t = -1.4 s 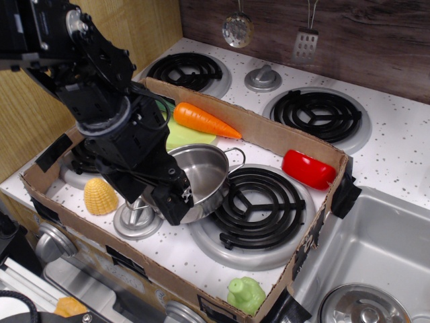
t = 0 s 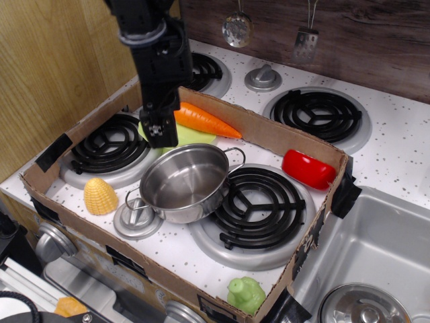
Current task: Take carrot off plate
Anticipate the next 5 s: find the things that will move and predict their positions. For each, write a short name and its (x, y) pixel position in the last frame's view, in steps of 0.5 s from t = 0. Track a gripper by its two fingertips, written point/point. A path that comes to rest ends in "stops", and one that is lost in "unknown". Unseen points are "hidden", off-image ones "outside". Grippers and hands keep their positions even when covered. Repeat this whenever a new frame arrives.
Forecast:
orange toy carrot: (197, 118) (197, 118) (196, 119) (195, 120) (194, 121) (189, 121) (183, 121) (172, 109) (169, 124) (169, 148) (208, 198)
black robot gripper: (164, 146)/(172, 121) (175, 136)/(192, 110) (177, 136)/(197, 109) (178, 137)/(199, 111) (178, 138)/(201, 113) (174, 136)/(195, 115) (170, 135)/(189, 116) (161, 126)/(178, 108) (161, 145)/(174, 125) (163, 172)/(174, 149) (200, 232)/(213, 210)

